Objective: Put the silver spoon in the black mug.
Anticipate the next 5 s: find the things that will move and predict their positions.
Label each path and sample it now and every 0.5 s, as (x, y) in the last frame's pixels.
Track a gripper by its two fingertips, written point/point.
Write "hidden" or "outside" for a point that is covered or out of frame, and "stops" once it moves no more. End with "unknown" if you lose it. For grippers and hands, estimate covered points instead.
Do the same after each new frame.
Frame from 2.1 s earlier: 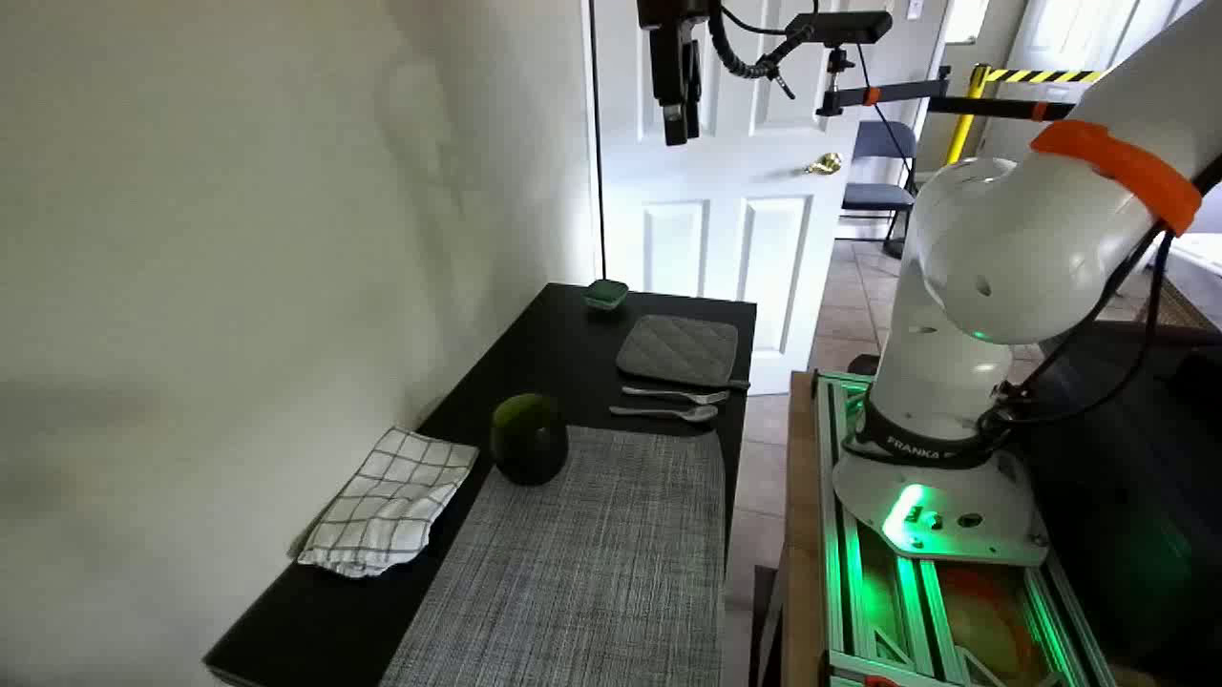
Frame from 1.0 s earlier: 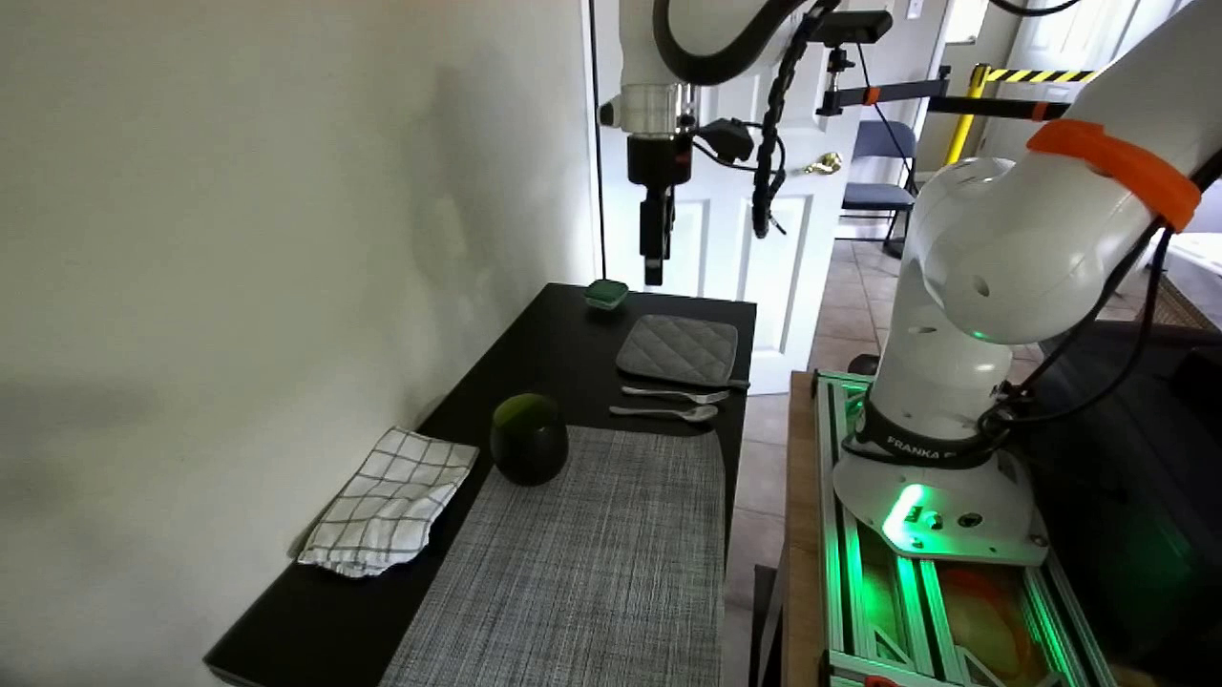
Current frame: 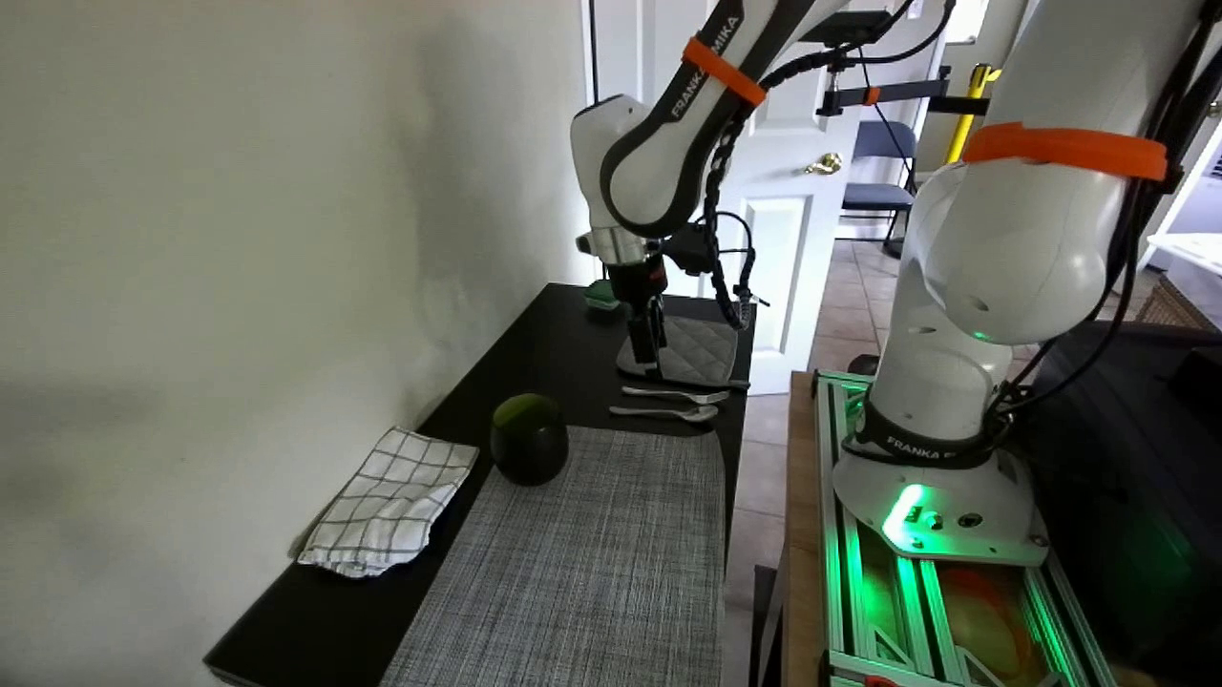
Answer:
silver spoon: (664, 412) (664, 412) (664, 412) (664, 412) (664, 412) (664, 412) (663, 412) (653, 406) (638, 395) (591, 375) (556, 357)
gripper: (659, 348)/(656, 379) (658, 353)/(654, 385) (627, 366)/(617, 400) (635, 393)/(626, 422) (640, 401)/(633, 424) (637, 410)/(636, 415) (637, 410)/(636, 414) (628, 402)/(626, 407) (611, 391)/(609, 395) (564, 368)/(562, 372) (524, 331)/(522, 335)

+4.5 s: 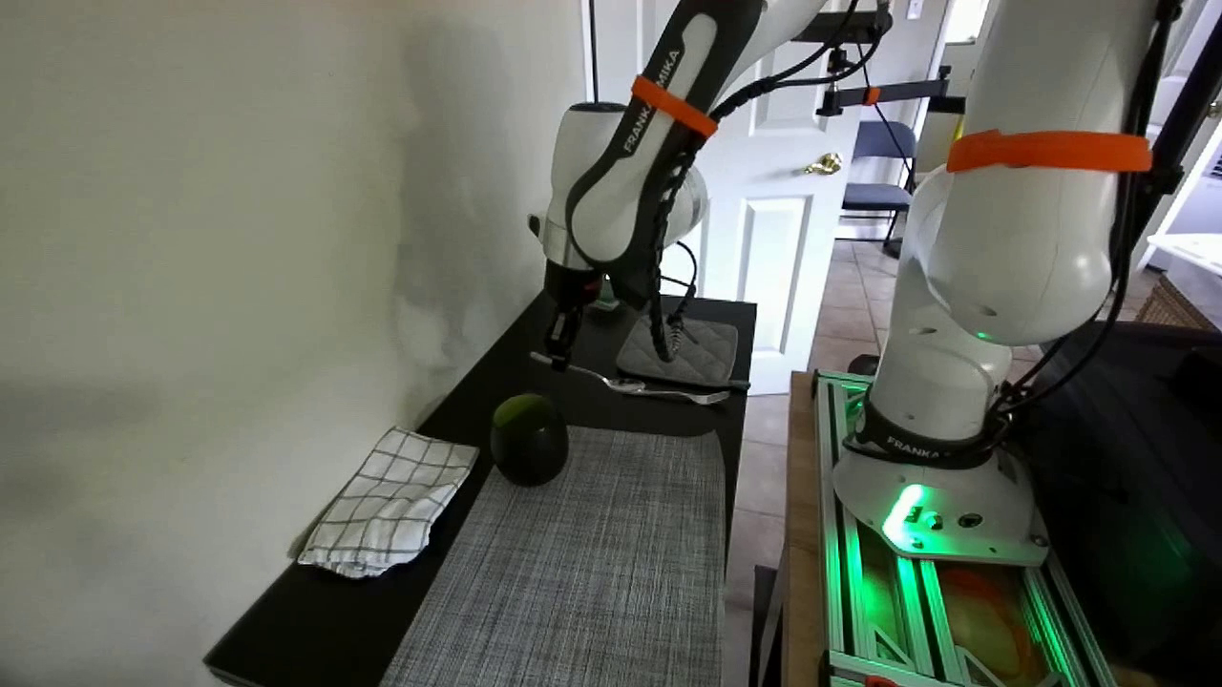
silver spoon: (588, 374) (553, 356) (529, 350) (519, 356) (508, 349) (490, 347) (483, 351) (476, 363) (474, 380) (474, 387) (479, 391)
gripper: (561, 365)/(559, 370) (522, 330)/(519, 333) (495, 338)/(493, 342) (492, 344)/(490, 347) (476, 334)/(474, 337) (458, 329)/(456, 332) (454, 333)/(452, 336) (449, 349)/(448, 352) (439, 360)/(438, 364) (445, 372)/(445, 376) (453, 378)/(453, 382)

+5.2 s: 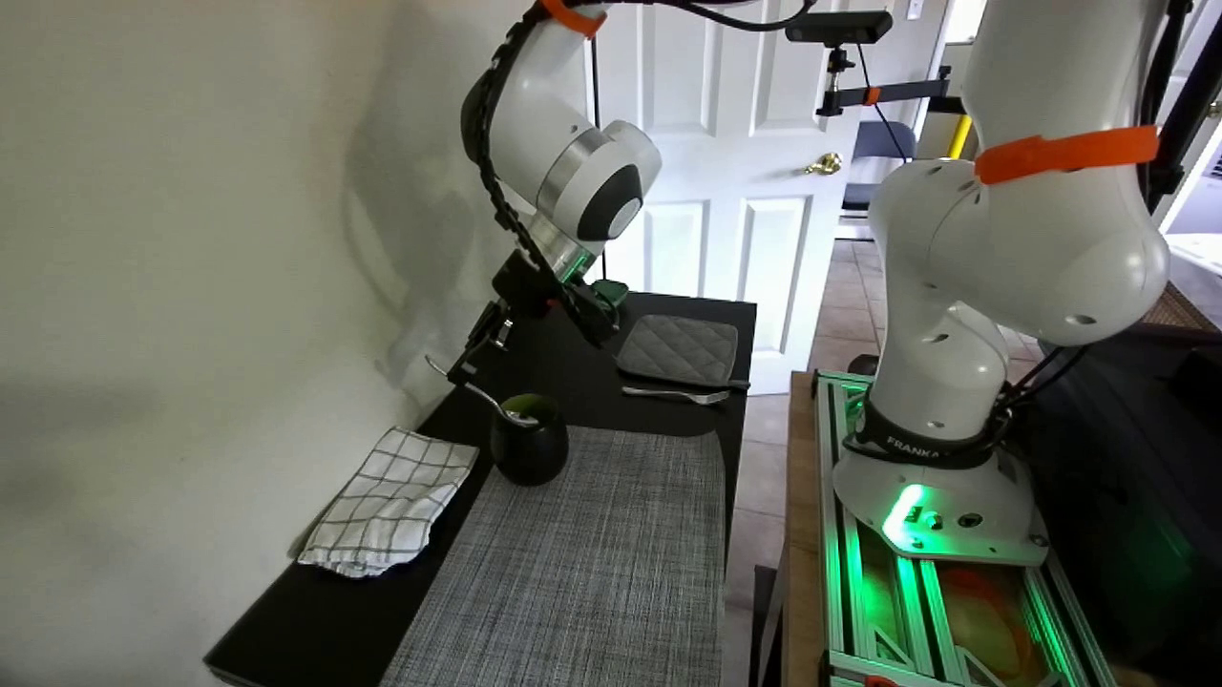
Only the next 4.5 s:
silver spoon: (481, 393) (488, 399) (492, 403) (502, 414) (517, 431) (513, 426) stops
gripper: (456, 380)/(456, 384) (467, 387)/(466, 391) (475, 396)/(475, 400) (478, 397)/(477, 405) (481, 384)/(478, 410) (479, 359)/(481, 393) (506, 364)/(519, 400) (530, 361)/(548, 395) (537, 336)/(555, 367) (547, 316)/(560, 347)

